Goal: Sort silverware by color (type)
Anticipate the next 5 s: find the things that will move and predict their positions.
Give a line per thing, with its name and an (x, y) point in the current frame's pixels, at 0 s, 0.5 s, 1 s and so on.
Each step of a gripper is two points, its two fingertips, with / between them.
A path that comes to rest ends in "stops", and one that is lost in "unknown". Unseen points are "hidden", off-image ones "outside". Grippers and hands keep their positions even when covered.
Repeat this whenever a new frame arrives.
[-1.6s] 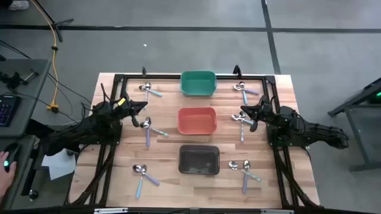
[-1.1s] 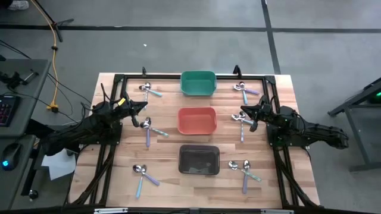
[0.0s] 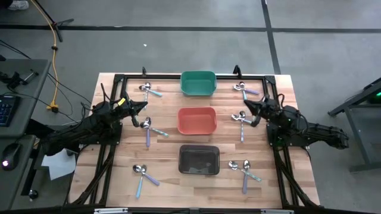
robot's right gripper: (244, 101)/(244, 101) (245, 97)/(245, 97) (245, 93)/(245, 93) (245, 91)/(248, 89) (246, 89)/(249, 85) (248, 91)/(250, 89) (247, 91)/(248, 89) (245, 91)/(247, 88) (245, 92)/(246, 90) (245, 90)/(245, 89) (242, 89)/(242, 89)

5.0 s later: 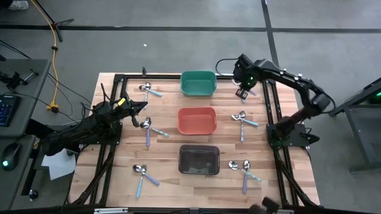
purple-handled spoon: (245, 87) (225, 101) (205, 114) (199, 122) (196, 126) stops
robot's right gripper: (242, 89)/(242, 89) (209, 111)/(210, 111) (200, 116)/(200, 116) (198, 122)/(199, 121) (195, 124)/(195, 123) (188, 124)/(188, 124) (216, 120)/(216, 120) (224, 105)/(224, 105) (221, 106)/(221, 106) (218, 114)/(218, 114) (223, 114)/(223, 114)

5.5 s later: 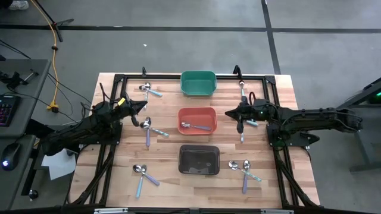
green patterned spoon: (154, 130) (154, 130) (154, 130) (154, 130) (154, 130) (154, 130) (164, 136) (175, 143) (187, 150) (193, 155) (200, 160)
robot's left gripper: (147, 102)/(147, 102) (151, 106)/(151, 106) (161, 111)/(161, 111) (162, 125)/(162, 127) (161, 130)/(160, 134) (160, 130)/(160, 131) (161, 124)/(161, 125) (170, 129)/(170, 129) (195, 150)/(195, 150) (205, 159)/(205, 160) (207, 160)/(207, 160)
robot's right gripper: (225, 113)/(225, 113) (226, 97)/(226, 97) (226, 90)/(226, 90) (227, 87)/(227, 87) (227, 85)/(227, 85) (227, 85)/(227, 85) (227, 85)/(227, 85) (227, 86)/(227, 86) (228, 91)/(228, 91) (230, 97)/(230, 97) (228, 100)/(228, 100)

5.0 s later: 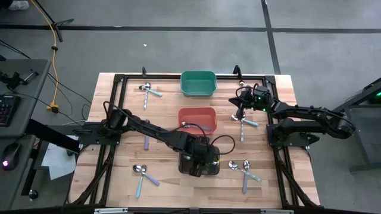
green patterned spoon: (200, 160) (198, 159) (196, 159) (195, 156) (193, 144) (193, 144) hidden hidden hidden hidden (195, 152)
black tray: (199, 159) (198, 159) (196, 159) (195, 155) (193, 141) (193, 142) (192, 146) stops
robot's left gripper: (207, 160)/(207, 160) (202, 160)/(202, 161) (201, 160)/(201, 162) (194, 141)/(194, 141) (193, 132)/(193, 132) (193, 147)/(193, 147) (193, 159)/(193, 159) (194, 156)/(194, 156) (195, 162)/(195, 162) (196, 159)/(196, 159) (188, 150)/(188, 150)
robot's right gripper: (228, 100)/(228, 100) (227, 103)/(227, 103) (227, 104)/(227, 104) (227, 104)/(227, 104) (227, 104)/(227, 104) (225, 106)/(225, 106) (224, 107)/(224, 107) (220, 114)/(220, 114) stops

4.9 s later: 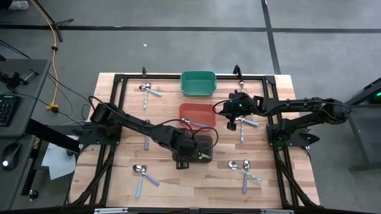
robot's left gripper: (188, 151)/(188, 151) (192, 150)/(192, 150) (183, 131)/(183, 131) (169, 120)/(169, 120) (164, 140)/(164, 140) (159, 154)/(159, 156) (157, 166)/(157, 171) (153, 175)/(153, 180) stops
robot's right gripper: (219, 114)/(219, 114) (218, 114)/(218, 114) (217, 110)/(217, 110) (214, 101)/(214, 101) (215, 100)/(215, 100) (218, 110)/(218, 110) (216, 118)/(216, 118) stops

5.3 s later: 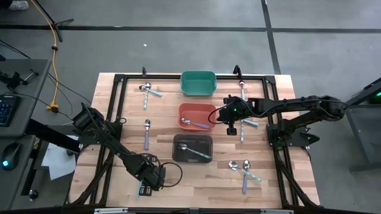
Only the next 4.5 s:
robot's left gripper: (153, 177)/(152, 182) (154, 176)/(152, 182) (154, 177)/(153, 182) (154, 177)/(152, 182) (154, 177)/(153, 181) (154, 177)/(153, 179) (161, 162)/(161, 164) (178, 113)/(178, 114) (185, 81)/(186, 83) (190, 70)/(190, 72)
robot's right gripper: (217, 120)/(217, 120) (217, 121)/(217, 121) (217, 121)/(217, 121) (217, 121)/(217, 121) (217, 121)/(217, 121) (218, 121)/(218, 121) (218, 121)/(218, 121) (217, 119)/(217, 119) (214, 98)/(214, 98) (213, 90)/(213, 90)

